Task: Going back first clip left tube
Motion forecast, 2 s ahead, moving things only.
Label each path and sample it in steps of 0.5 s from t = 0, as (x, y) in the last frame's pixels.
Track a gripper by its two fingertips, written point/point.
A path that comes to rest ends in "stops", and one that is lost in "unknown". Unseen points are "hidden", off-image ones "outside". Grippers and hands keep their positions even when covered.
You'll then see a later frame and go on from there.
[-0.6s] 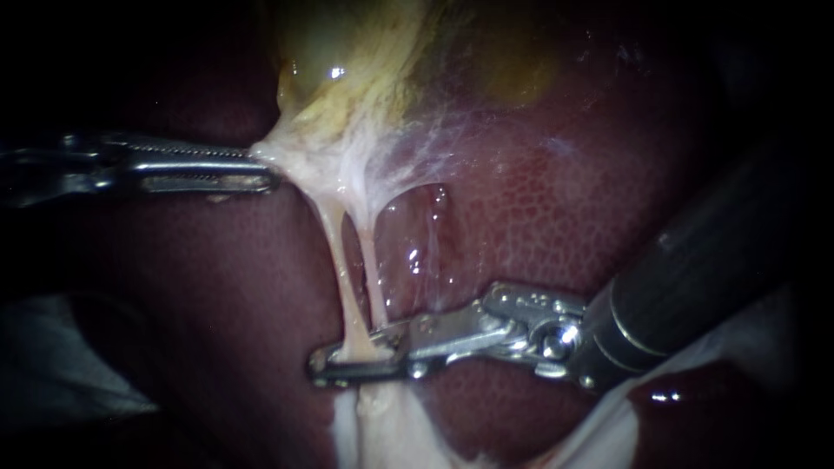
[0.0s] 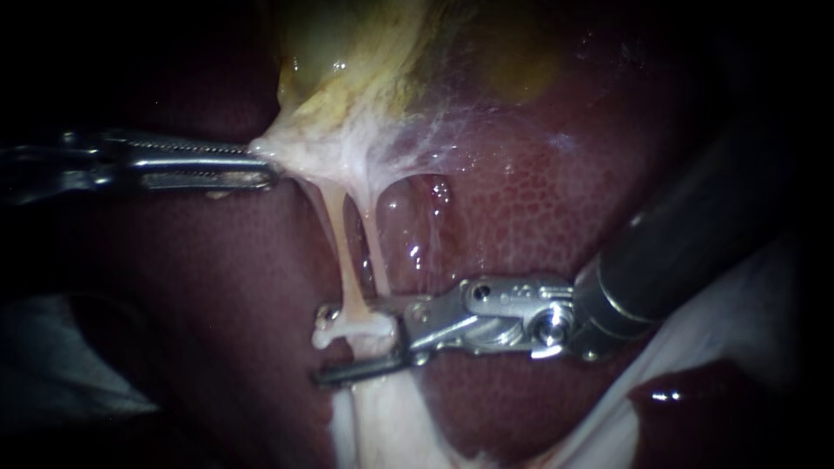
gallbladder with two tubes: (352, 112) (352, 112) (352, 112) (363, 112) (371, 112)
white surgical clip: (352, 327) (351, 325) (348, 325) (358, 333) (366, 339)
left gripper: (276, 155)/(279, 176) (275, 155)/(278, 176) (274, 155)/(278, 176) (300, 158)/(303, 180) (319, 160)/(322, 182)
right gripper: (321, 313)/(315, 380) (356, 280)/(357, 355) (462, 241)/(463, 323) (494, 237)/(496, 319) (500, 240)/(503, 320)

